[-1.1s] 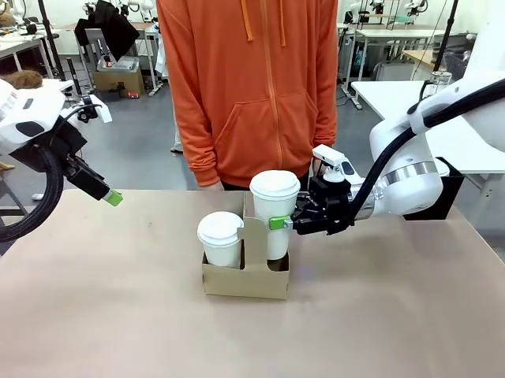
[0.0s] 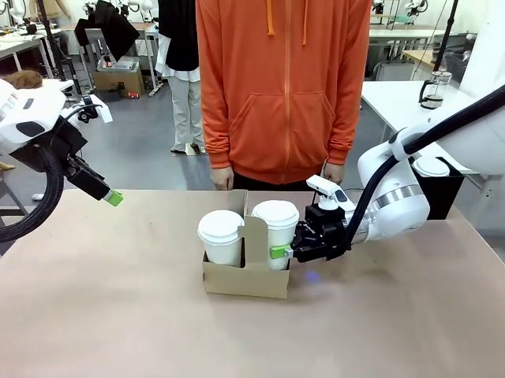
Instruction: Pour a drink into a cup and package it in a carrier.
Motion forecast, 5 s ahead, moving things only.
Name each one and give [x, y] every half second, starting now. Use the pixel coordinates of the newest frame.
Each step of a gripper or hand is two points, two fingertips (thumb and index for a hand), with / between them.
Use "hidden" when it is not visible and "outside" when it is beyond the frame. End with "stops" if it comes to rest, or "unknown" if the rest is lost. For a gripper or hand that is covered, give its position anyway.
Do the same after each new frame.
white lidded paper cup: [275, 238] [276, 244] [275, 245] [275, 245] [275, 245] [275, 245] [275, 245] [275, 245] [275, 245] [316, 188] [403, 121]
white lidded paper cup: [223, 245] [224, 244] [224, 244] [224, 244] [224, 244] [224, 244] [224, 244] [224, 244] [224, 244] [275, 184] [372, 119]
brown cardboard cup carrier: [246, 258] [249, 258] [249, 258] [249, 258] [249, 258] [249, 258] [249, 258] [249, 258] [249, 258] [292, 200] [384, 131]
hand on the left: [230, 189]/[225, 195] [232, 189]/[227, 196] [232, 190]/[226, 196] [230, 190]/[225, 196] [231, 190]/[225, 197] [232, 190]/[226, 197] [235, 192]/[229, 199] [246, 201]/[235, 209] [256, 209]/[242, 220] [306, 148]/[298, 155] [399, 91]/[401, 94]
hand on the right: [324, 184]/[327, 190] [325, 185]/[328, 190] [324, 185]/[325, 190] [323, 185]/[321, 189] [323, 184]/[320, 189] [324, 184]/[321, 189] [324, 183]/[321, 187] [320, 175]/[317, 180] [316, 168]/[312, 172] [307, 153]/[306, 158] outside
robot's right gripper: [255, 233]/[269, 250] [257, 239]/[274, 260] [263, 232]/[281, 254] [293, 213]/[308, 235] [367, 188]/[368, 204] [430, 181]/[419, 191] stops

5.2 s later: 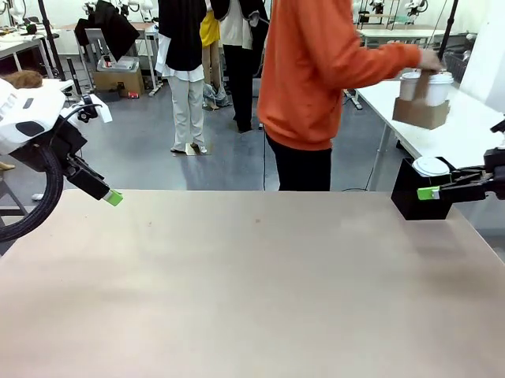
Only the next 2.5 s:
white lidded paper cup: [437, 94] [449, 94] [456, 95] [462, 96] stops
white lidded paper cup: [410, 92] [425, 92] [435, 94] [443, 95] stops
brown cardboard cup carrier: [421, 104] [435, 99] [444, 98] [451, 97] stops
hand on the left: [436, 68]/[442, 69] [455, 68]/[461, 67] [465, 67]/[470, 66] [438, 85]/[442, 85] [313, 157]/[317, 163] [355, 158]/[361, 161]

